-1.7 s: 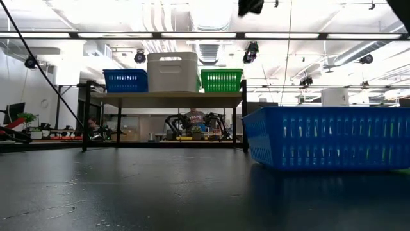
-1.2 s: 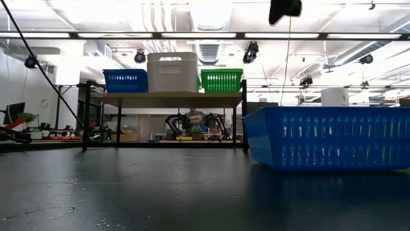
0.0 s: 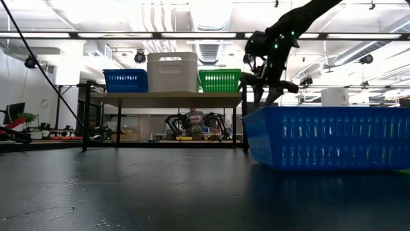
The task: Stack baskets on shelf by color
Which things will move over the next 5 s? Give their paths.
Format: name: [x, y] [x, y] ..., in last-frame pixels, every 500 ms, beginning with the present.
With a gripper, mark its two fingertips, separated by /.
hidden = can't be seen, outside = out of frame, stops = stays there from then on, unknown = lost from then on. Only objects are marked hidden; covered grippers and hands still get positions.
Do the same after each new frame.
right gripper: [255, 108]/[263, 108] [256, 116]/[263, 116] [255, 120]/[262, 121] [250, 120]/[256, 122] [247, 121]/[254, 123] [249, 122]/[255, 124] [248, 124]/[254, 126] [260, 116]/[264, 118] [274, 103]/[279, 105] [269, 109]/[283, 112] [265, 126]/[288, 129]

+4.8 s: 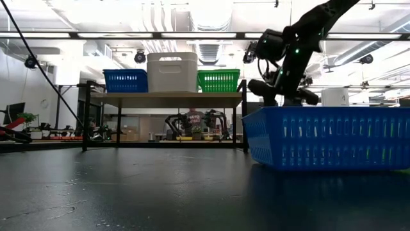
white plastic bin: hidden hidden hidden [314, 110] [282, 67] [242, 43] [220, 41] [193, 36] [180, 39] [174, 35] [174, 44]
left gripper: outside outside outside outside outside outside outside outside outside [134, 15]/[136, 14] [133, 39]/[136, 37]
right gripper: [265, 123]/[286, 126] [266, 131]/[291, 134] [277, 134]/[285, 135] [288, 100]/[291, 100] [272, 51]/[275, 51] [245, 28]/[247, 29] [226, 26]/[229, 27] [199, 23]/[201, 24] [185, 27]/[187, 28] [178, 23]/[180, 25] [177, 32]/[179, 34]

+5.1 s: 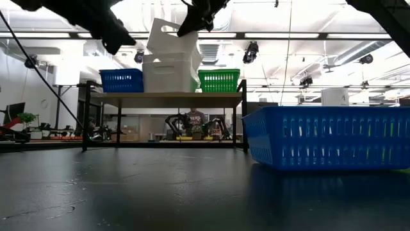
white plastic bin: [174, 46] [177, 52] [177, 57] [175, 65] stops
left gripper: [133, 44]/[136, 42] [141, 49]/[143, 47] [142, 49]/[144, 47] [142, 46]/[144, 44] [134, 44]/[136, 42] [127, 64]/[130, 62] [130, 73]/[134, 72] [120, 62]/[123, 62] [113, 64]/[115, 64] [106, 69]/[108, 69] [103, 69]/[106, 69]
right gripper: [177, 35]/[179, 37] [183, 41]/[185, 42] [186, 38]/[189, 40] [193, 24]/[197, 28] outside outside outside outside outside outside outside

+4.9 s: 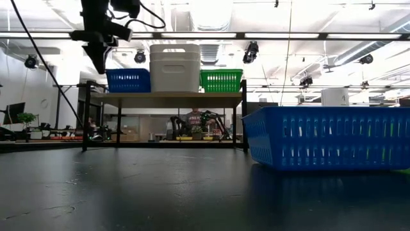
blue slotted basket: [334, 138] [334, 138] [334, 138] [334, 138] [334, 138] [334, 138] [334, 138] [334, 138] [318, 136] [249, 131] [215, 138]
left gripper: [101, 73]/[103, 73] [113, 52]/[115, 51] [125, 30]/[128, 29] [168, 13]/[172, 11] [196, 17]/[200, 13] [210, 26]/[215, 20] [262, 43]/[268, 33] [284, 81]/[299, 68] [277, 116]/[285, 109] [197, 122]/[202, 118] [199, 68]/[204, 66]
right gripper: outside outside [295, 5]/[299, 19] [296, 12]/[296, 24] [300, 25]/[308, 42] [302, 33]/[319, 62] [301, 26]/[320, 58] stops

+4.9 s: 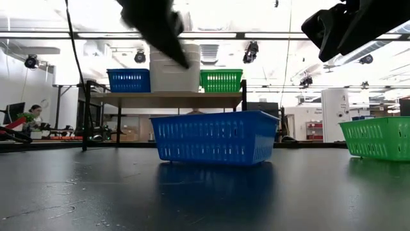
blue slotted basket: [215, 138] [215, 138] [215, 138] [215, 138] [215, 138] [234, 135] [202, 62] [166, 25] [133, 12] [119, 3] [112, 14]
left gripper: [186, 69]/[189, 66] [254, 66]/[263, 66] [268, 78]/[283, 69] [267, 102]/[288, 90] [261, 124]/[287, 119] [262, 123]/[273, 123] [200, 37]/[206, 36] outside outside outside [104, 3]/[107, 3]
right gripper: [302, 28]/[322, 61] [299, 16]/[312, 52] [298, 11]/[308, 49] [298, 10]/[307, 48] [298, 10]/[307, 48] [298, 10]/[307, 48] [293, 3]/[296, 37] [281, 8]/[289, 30] [279, 12]/[293, 28] stops

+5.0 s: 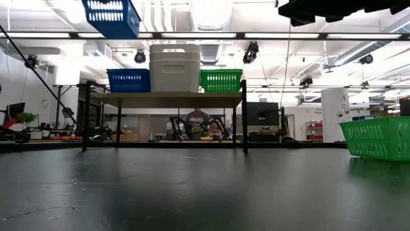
blue slotted basket: [112, 14] [126, 37] [131, 50] [136, 63] [133, 64] [132, 68] [132, 74] [131, 78] stops
left gripper: [104, 3]/[107, 3] [120, 26]/[124, 24] [127, 40]/[129, 39] [133, 55]/[135, 53] [130, 55]/[133, 54] [129, 57]/[133, 56] [133, 55]/[135, 53] [135, 51]/[138, 50] [136, 44]/[140, 42] [141, 25]/[145, 22] [144, 13]/[148, 10]
right gripper: [279, 10]/[292, 25] [277, 7]/[291, 22] [277, 6]/[291, 22] [277, 6]/[291, 21] [277, 6]/[291, 21] [277, 6]/[291, 21] [277, 5]/[291, 20] [277, 5]/[292, 21] [276, 4]/[294, 27] [287, 10]/[300, 29] [293, 13]/[303, 30]

